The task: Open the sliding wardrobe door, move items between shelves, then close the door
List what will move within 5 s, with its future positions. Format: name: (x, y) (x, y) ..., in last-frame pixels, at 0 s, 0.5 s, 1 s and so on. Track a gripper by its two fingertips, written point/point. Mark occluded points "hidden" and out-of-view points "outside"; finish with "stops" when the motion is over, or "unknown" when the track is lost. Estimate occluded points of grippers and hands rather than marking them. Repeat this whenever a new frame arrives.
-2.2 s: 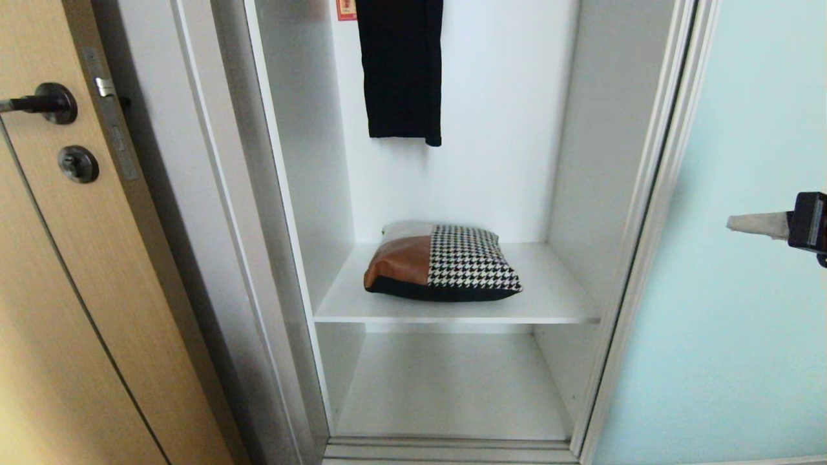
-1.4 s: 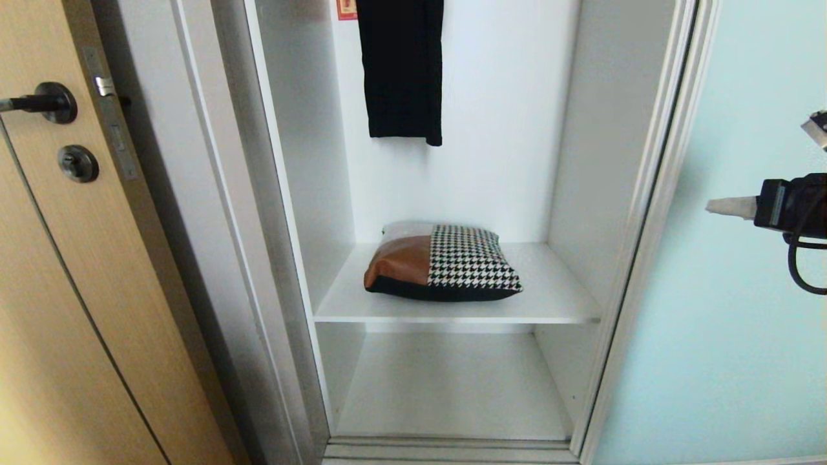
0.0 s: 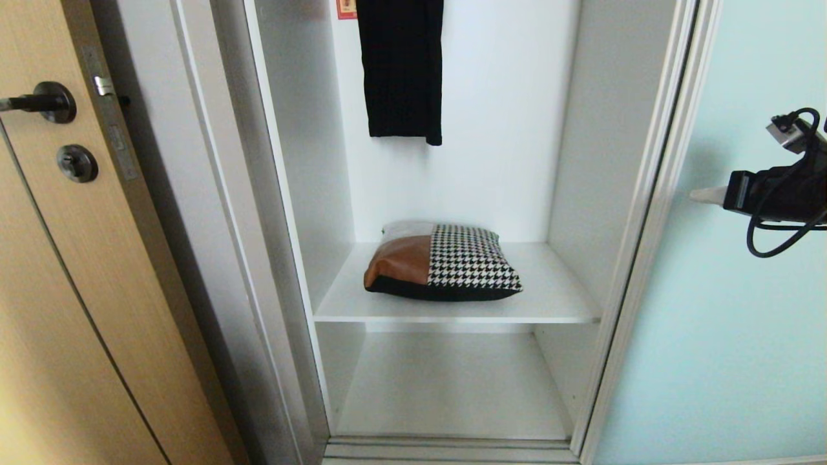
pale blue sliding wardrobe door: (737, 252) (737, 252) (737, 252) (736, 252) (733, 252) (728, 252) (717, 250) (711, 249) stops
robot's right gripper: (690, 192)/(691, 192) (683, 194)/(684, 194) (678, 201)/(678, 202) (673, 200)/(674, 200) (665, 203)/(666, 203) (649, 206)/(650, 206) (615, 203)/(616, 203) (635, 205)/(636, 205) (635, 196)/(635, 196) (625, 200)/(626, 201) (622, 203)/(622, 203)

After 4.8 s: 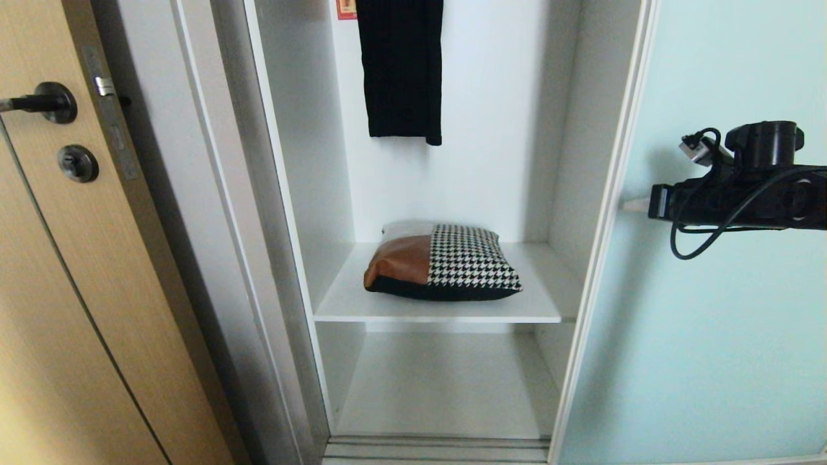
pale blue sliding wardrobe door: (708, 248) (707, 248) (706, 248) (701, 246) (688, 243) (670, 239) (653, 235) (637, 231) (626, 228) (621, 227) (619, 226)
robot's right gripper: (622, 202)/(623, 202) (620, 206)/(620, 206) (615, 208)/(616, 209) (602, 208)/(603, 208) (565, 208)/(566, 208) (507, 214)/(508, 214) (543, 217)/(544, 217) (613, 220)/(614, 220) (796, 286)/(797, 286) outside outside

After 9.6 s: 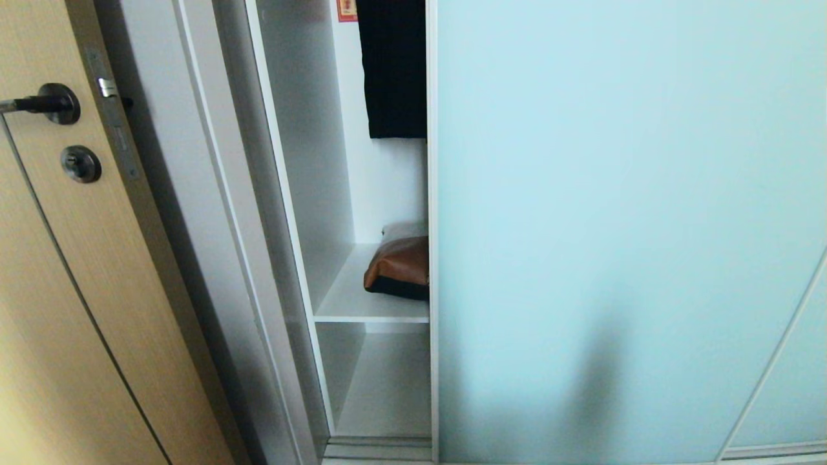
robot's left gripper: outside outside outside (15, 126)/(15, 126) (298, 130)/(299, 130) (404, 178)/(405, 178) (434, 184)/(435, 184) (439, 194)/(439, 193) (437, 199)/(438, 199) (431, 200)/(432, 200) (411, 190)/(412, 190)

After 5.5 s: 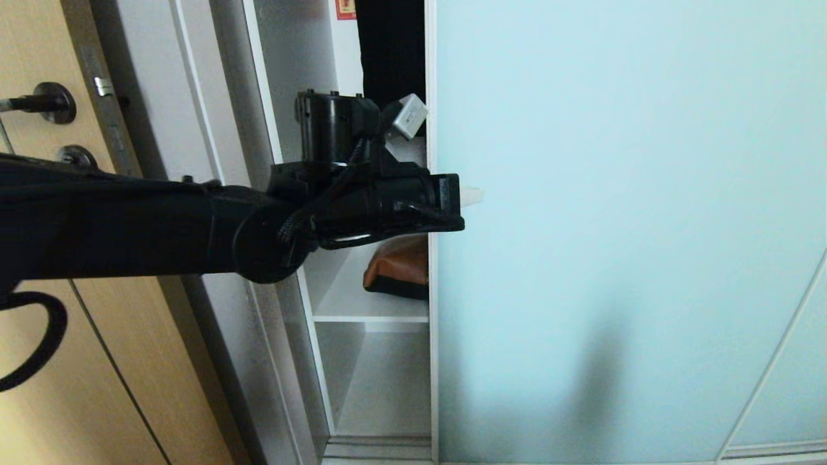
pale blue sliding wardrobe door: (619, 226) (619, 226) (619, 226) (619, 226) (619, 226) (619, 226) (619, 226) (608, 224) (596, 221) (588, 220) (587, 220)
robot's left gripper: (469, 189)/(469, 189) (471, 212)/(472, 212) (465, 219)/(466, 219) (465, 225)/(466, 226) (467, 228)/(467, 228) (459, 234)/(460, 234) (452, 235)/(452, 235) (436, 227)/(436, 227) (403, 219)/(404, 219) (392, 206)/(393, 206) (415, 212)/(415, 212)

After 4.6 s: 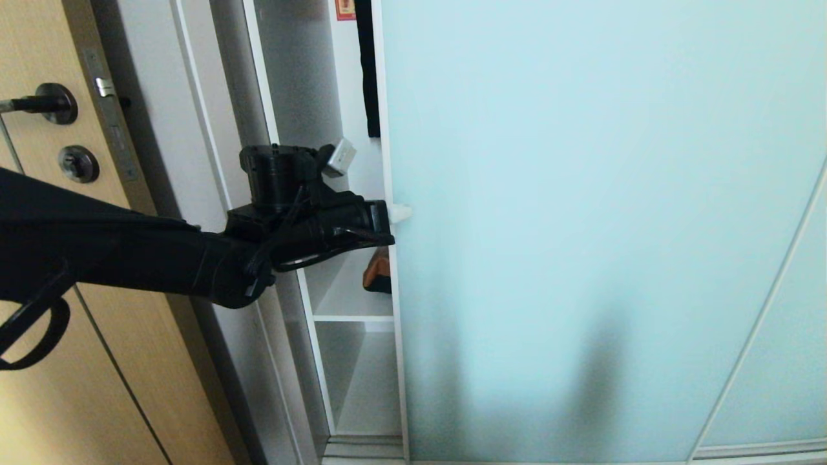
pale blue sliding wardrobe door: (587, 220) (587, 220) (587, 220) (588, 220) (592, 221) (583, 219) (563, 216) (532, 216) (507, 216) (487, 216) (481, 216)
robot's left gripper: (399, 205)/(400, 205) (417, 217)/(417, 217) (422, 238)/(423, 238) (423, 245)/(424, 245) (423, 249)/(423, 249) (400, 241)/(400, 241) (365, 232)/(366, 232) (339, 223)/(340, 223) (347, 209)/(347, 209) (340, 201)/(341, 201) (284, 164)/(285, 164)

